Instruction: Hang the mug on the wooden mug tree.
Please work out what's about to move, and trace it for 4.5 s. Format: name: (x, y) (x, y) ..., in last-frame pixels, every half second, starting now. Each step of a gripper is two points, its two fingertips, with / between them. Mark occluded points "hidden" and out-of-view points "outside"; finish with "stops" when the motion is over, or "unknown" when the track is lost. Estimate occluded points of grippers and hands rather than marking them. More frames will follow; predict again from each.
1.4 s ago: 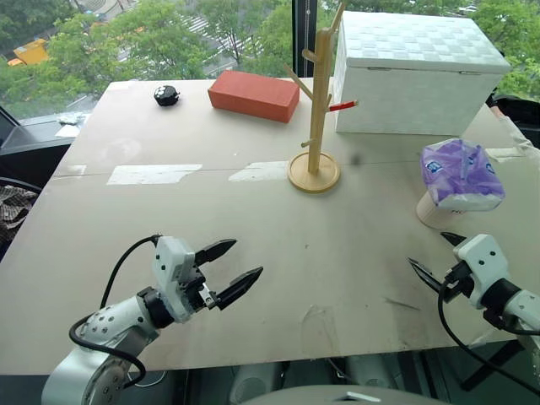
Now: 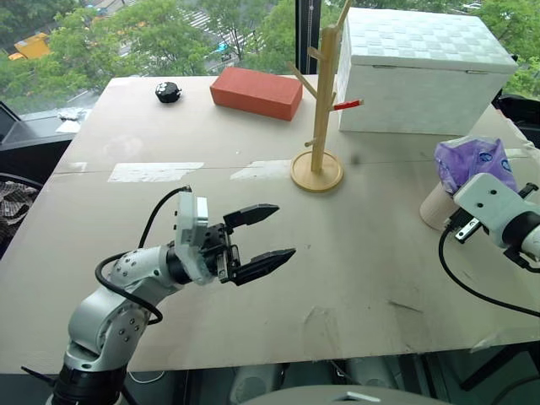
purple tissue pack: (475, 170) (501, 187) (526, 214) (526, 214) (526, 214) (526, 214) (526, 214) (526, 214) hidden (526, 214)
pale pink mug: (450, 198) (450, 198) (450, 198) (441, 193) (428, 190) (413, 189) (406, 184) (386, 143) (358, 125) (327, 137)
left gripper: (279, 208)/(295, 250) (283, 204)/(300, 247) (286, 200)/(305, 244) (281, 204)/(300, 247) (269, 212)/(291, 254) (265, 216)/(287, 259) (256, 217)/(280, 260) (234, 219)/(263, 256) (216, 216)/(255, 250) (211, 218)/(251, 252)
right gripper: (479, 171)/(454, 187) (505, 187)/(480, 201) (525, 205)/(483, 224) (488, 190)/(460, 205) (458, 184)/(441, 197) (437, 184)/(426, 197) (432, 173)/(424, 185) (414, 129)/(408, 140) (382, 100)/(379, 111) (348, 107)/(345, 117)

